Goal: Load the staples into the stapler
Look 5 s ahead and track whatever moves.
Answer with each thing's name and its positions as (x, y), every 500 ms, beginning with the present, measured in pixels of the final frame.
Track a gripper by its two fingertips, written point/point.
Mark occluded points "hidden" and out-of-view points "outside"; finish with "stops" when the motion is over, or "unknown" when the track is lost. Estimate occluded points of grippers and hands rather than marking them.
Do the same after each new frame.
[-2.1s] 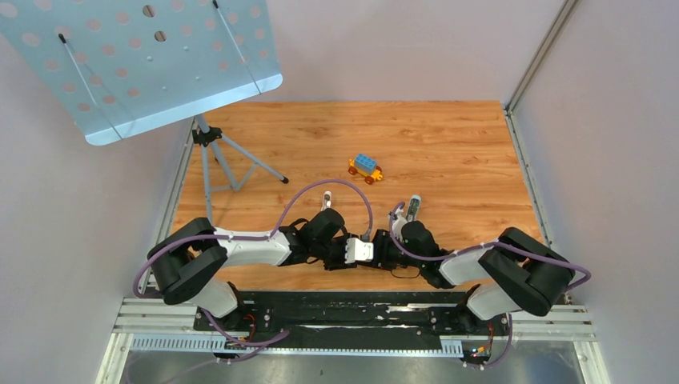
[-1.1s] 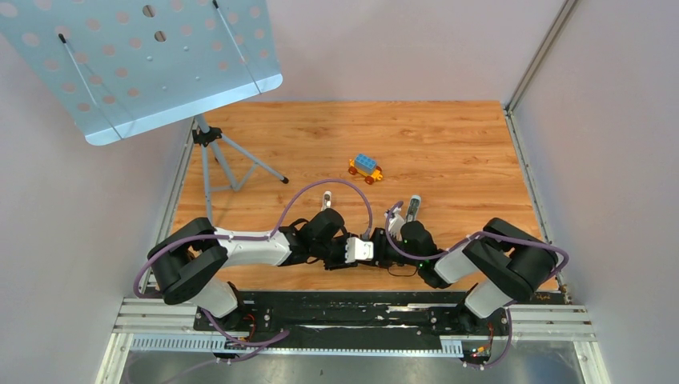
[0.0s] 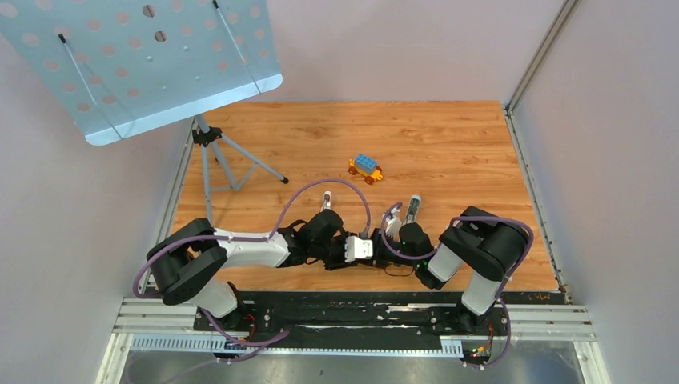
robot's right gripper: (347, 257)/(350, 258) (349, 259)/(350, 259) (354, 263)/(354, 263) (359, 265)/(359, 265) (360, 265)/(360, 265) (360, 264)/(361, 264) (362, 262)/(363, 262) (366, 264)/(368, 264) (364, 262)/(366, 263) (361, 260)/(361, 260) (366, 262)/(366, 262)

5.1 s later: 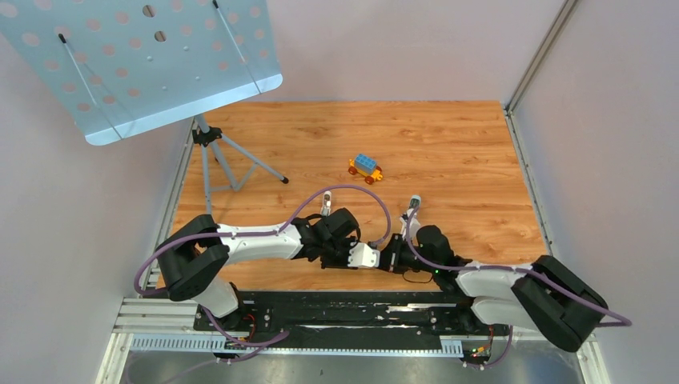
robot's left gripper: (343, 257)/(341, 265) (342, 256)/(341, 267) (346, 230)/(349, 263) (314, 203)/(337, 224) (320, 234)/(327, 237) (328, 250)/(330, 251) (334, 257)/(335, 257) (339, 260)/(340, 261) (340, 262)/(342, 263) (337, 255)/(340, 256) (338, 256)/(342, 257)
robot's right gripper: (368, 262)/(368, 262) (383, 268)/(386, 268) (385, 262)/(391, 263) (380, 255)/(385, 257) (362, 254)/(369, 255) (351, 256)/(358, 257) (347, 253)/(356, 254) (343, 257)/(351, 257) stops

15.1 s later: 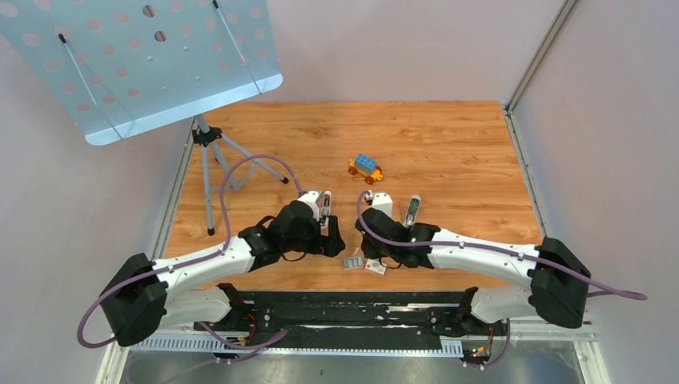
robot's left gripper: (318, 239)/(344, 244) (305, 222)/(334, 232) (292, 222)/(320, 238) stops
robot's right gripper: (363, 246)/(366, 245) (399, 240)/(403, 240) (406, 239)/(410, 240) (408, 236)/(412, 237) stops

